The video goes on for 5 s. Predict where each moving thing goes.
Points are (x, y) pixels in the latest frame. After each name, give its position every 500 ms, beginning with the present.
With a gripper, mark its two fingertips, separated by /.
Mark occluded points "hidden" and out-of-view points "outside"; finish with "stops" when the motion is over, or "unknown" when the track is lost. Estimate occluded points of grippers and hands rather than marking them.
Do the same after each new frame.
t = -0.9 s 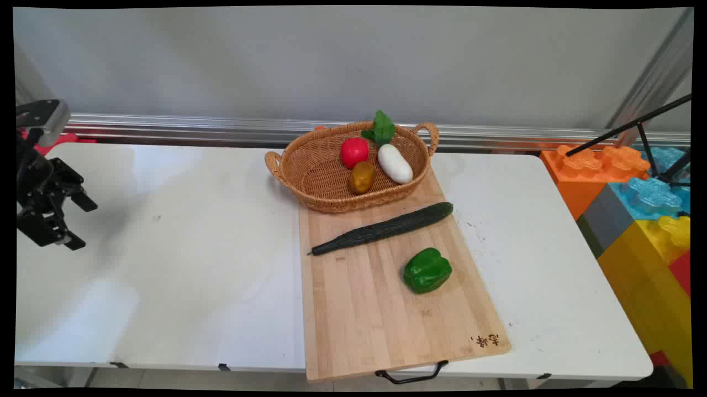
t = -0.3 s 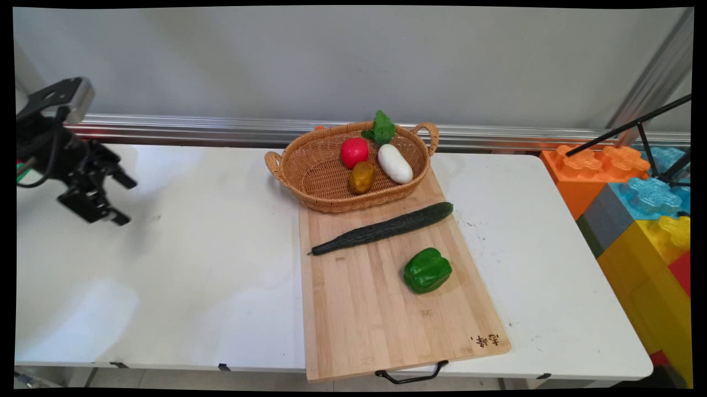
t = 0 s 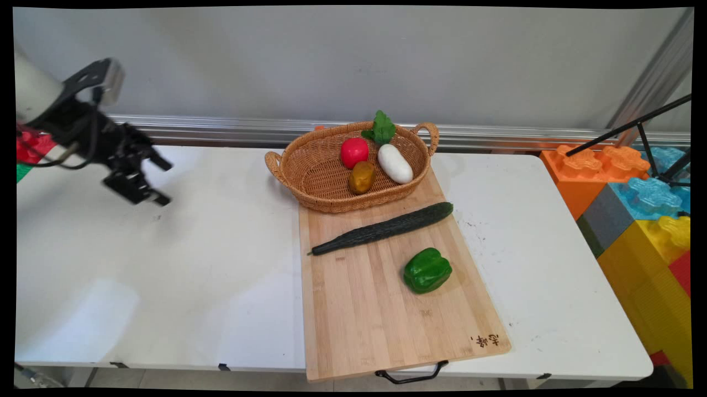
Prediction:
brown potato: (361, 178) (361, 178) (361, 178) (361, 178) (360, 178) (360, 172) (368, 168) (382, 169) (378, 211) (363, 263) (354, 284)
black robot gripper: (167, 202)/(169, 167) (240, 173)/(235, 142) (317, 159)/(305, 136) (350, 168)/(338, 148) (368, 176)/(357, 161) (368, 174)/(358, 163) (376, 172)/(365, 160) (390, 175)/(378, 160) (385, 219)/(375, 201) (366, 273)/(361, 254) (357, 297)/(354, 275)

